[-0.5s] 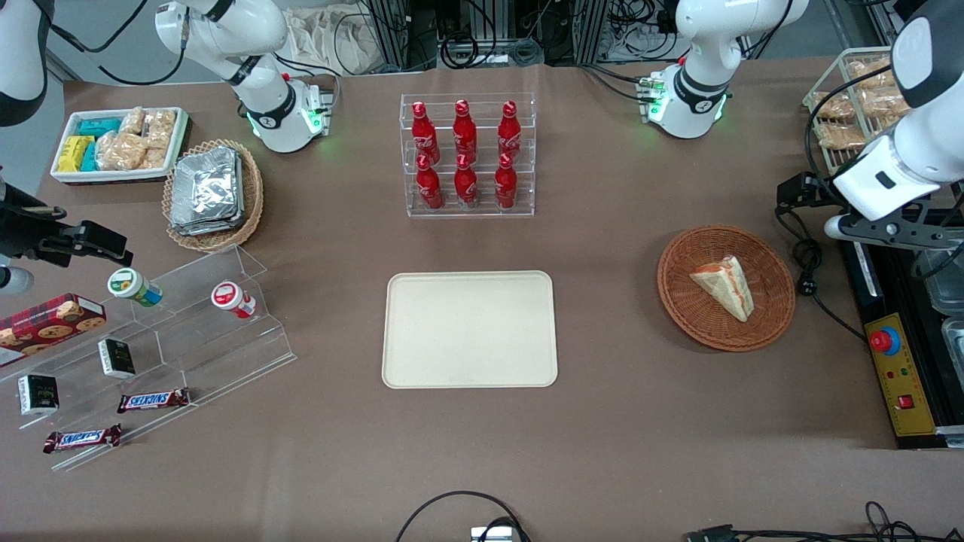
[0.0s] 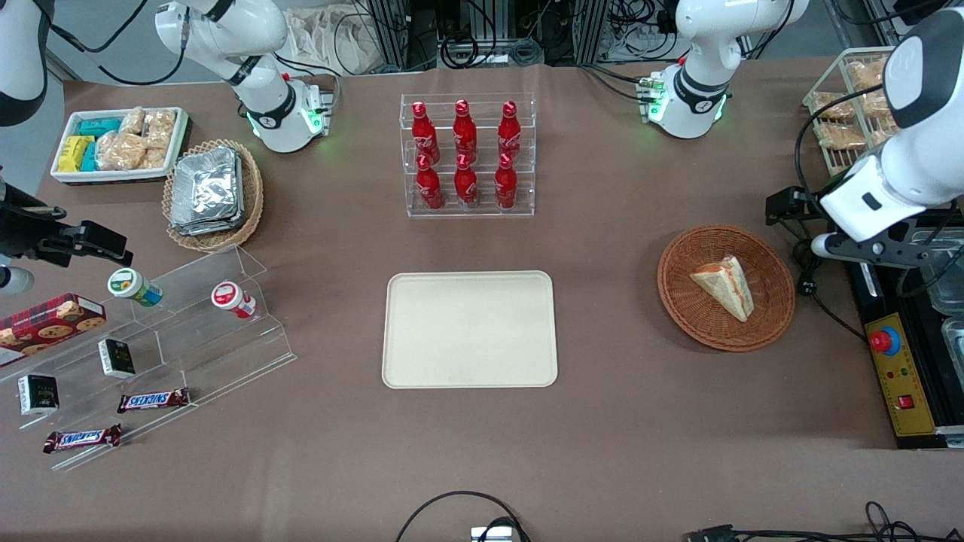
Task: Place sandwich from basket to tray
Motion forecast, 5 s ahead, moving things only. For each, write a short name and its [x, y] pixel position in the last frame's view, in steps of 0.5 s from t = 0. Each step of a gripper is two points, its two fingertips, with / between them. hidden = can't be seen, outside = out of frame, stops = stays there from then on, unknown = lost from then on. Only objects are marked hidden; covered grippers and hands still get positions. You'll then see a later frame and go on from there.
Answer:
wrapped triangular sandwich: [726, 286] [726, 286] [726, 286] [726, 286] [726, 289] [735, 289] [688, 291] [608, 293] [537, 313] [533, 313] hidden
gripper: [770, 221]/[827, 228] [770, 269]/[817, 256] [732, 295]/[761, 267] [716, 292]/[742, 264] [709, 290]/[728, 270] [720, 287]/[730, 277] [733, 260]/[742, 255] [616, 252]/[627, 252] [538, 291]/[547, 290] [526, 296]/[541, 296] [512, 306]/[553, 304]

